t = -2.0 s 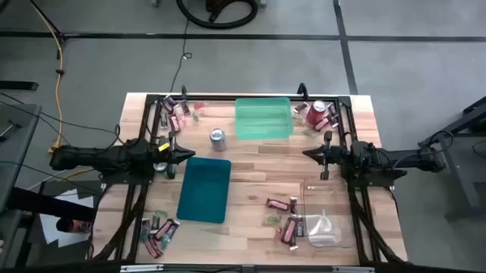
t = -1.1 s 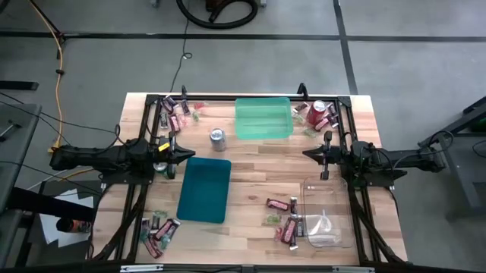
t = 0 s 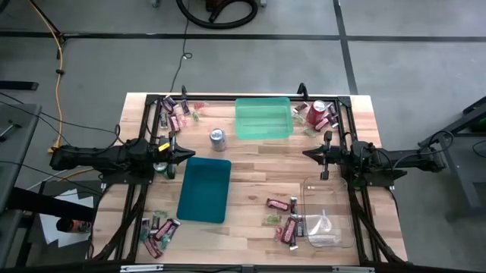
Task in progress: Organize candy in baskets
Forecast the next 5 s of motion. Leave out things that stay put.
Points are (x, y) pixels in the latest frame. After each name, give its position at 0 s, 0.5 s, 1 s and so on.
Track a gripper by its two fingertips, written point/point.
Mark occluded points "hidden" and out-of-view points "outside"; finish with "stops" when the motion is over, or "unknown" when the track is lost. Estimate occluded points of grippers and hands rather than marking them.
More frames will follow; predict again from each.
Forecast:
green wrapped candy: hidden hidden hidden (318, 149) (318, 149) (318, 149) hidden hidden hidden (276, 121) (276, 121)
robot's right gripper: (303, 153)/(303, 153) (303, 153)/(303, 153) (303, 152)/(303, 152) (330, 108)/(330, 108) (296, 127)/(296, 127) (310, 143)/(318, 143) (309, 147)/(322, 148) (306, 137)/(307, 137) (274, 103)/(274, 103) (271, 114)/(280, 109) (305, 135)/(316, 131)

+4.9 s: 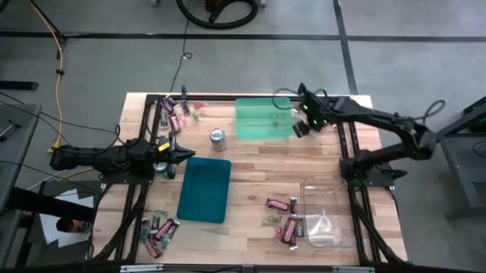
green wrapped candy: (311, 133) hidden hidden hidden hidden (267, 131) stops
red soda can: hidden (316, 112) (316, 112) hidden hidden (316, 112) (316, 112) hidden hidden (317, 99) hidden
robot's right gripper: (301, 129)/(312, 124) (305, 133)/(316, 129) (305, 138)/(312, 134) (309, 140)/(309, 139) (277, 121)/(277, 120) (274, 119)/(281, 113) (300, 124)/(310, 120) (299, 122)/(310, 121) (304, 115)/(315, 114) (297, 118)/(307, 115) (294, 125)/(302, 121)

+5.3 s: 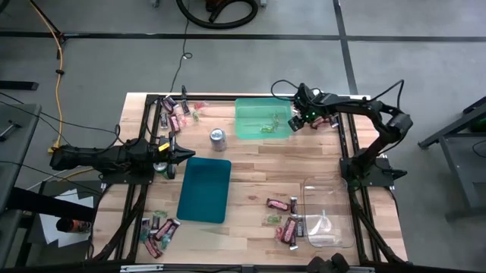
robot's left gripper: (195, 154)/(195, 154) (195, 154)/(195, 154) (195, 154)/(195, 154) (195, 154)/(195, 154) (195, 154)/(195, 154) (195, 151)/(195, 151) (188, 110)/(188, 110) (192, 111)/(196, 111) (193, 118)/(199, 118) (194, 121)/(201, 121) (216, 101)/(216, 101)
robot's right gripper: (297, 123)/(305, 118) (299, 124)/(304, 121) (304, 119)/(304, 119) (275, 119)/(276, 119) (266, 123)/(272, 119) (266, 137)/(268, 130) (270, 121)/(274, 116) (273, 122)/(277, 117) (274, 122)/(279, 117) (274, 122)/(280, 116) (278, 117)/(282, 111)

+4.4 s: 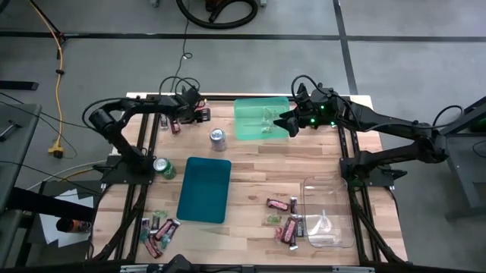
pink wrapped candy: hidden hidden (181, 121) (181, 121) (181, 121) (181, 121) hidden hidden hidden hidden (252, 115)
robot's left gripper: (194, 121)/(200, 120) (207, 107)/(207, 107) (248, 111)/(248, 111) (249, 111)/(253, 116) (195, 99)/(203, 103) (179, 120)/(188, 118) (181, 123)/(186, 122) (211, 99)/(211, 99) (253, 116)/(254, 117) (246, 110)/(252, 116) (216, 106)/(223, 110)
robot's right gripper: (274, 122)/(280, 116) (276, 119)/(281, 113) (281, 113)/(286, 107) (281, 113)/(286, 107) (281, 111)/(286, 105) (282, 107)/(288, 102) (282, 107)/(288, 102) (282, 107)/(288, 102) (282, 102)/(287, 98) (281, 106)/(286, 101) (281, 120)/(285, 113)

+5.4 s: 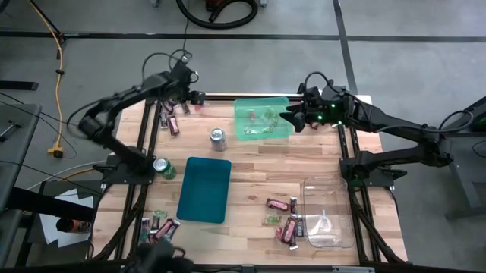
pink wrapped candy: (200, 105) (200, 105) hidden hidden hidden hidden (257, 111) stops
robot's left gripper: (189, 99)/(197, 101) (195, 101)/(203, 104) (197, 110)/(201, 112) (237, 103)/(237, 103) (252, 113)/(256, 117) (237, 102)/(244, 109) (204, 101)/(213, 104) (204, 140)/(209, 146) (161, 204)/(162, 216) stops

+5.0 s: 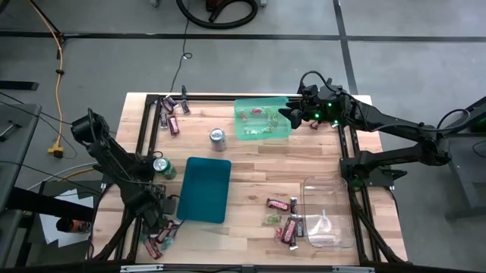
robot's left gripper: (162, 208)/(160, 219) (159, 209)/(159, 210) (209, 150)/(209, 151) (252, 124)/(253, 125) (252, 112)/(256, 118) (241, 123)/(244, 132) (197, 176)/(200, 190) (176, 226)/(174, 239) (167, 240)/(166, 252) (169, 240)/(170, 250) (167, 237)/(171, 246)
robot's right gripper: (279, 110)/(286, 105) (279, 110)/(286, 105) (278, 109)/(285, 104) (277, 106)/(284, 100) (278, 105)/(284, 100) (277, 108)/(283, 102) (275, 116)/(279, 109) (272, 138)/(274, 132) (271, 146)/(275, 140) (273, 150)/(277, 141) (274, 151)/(277, 142)

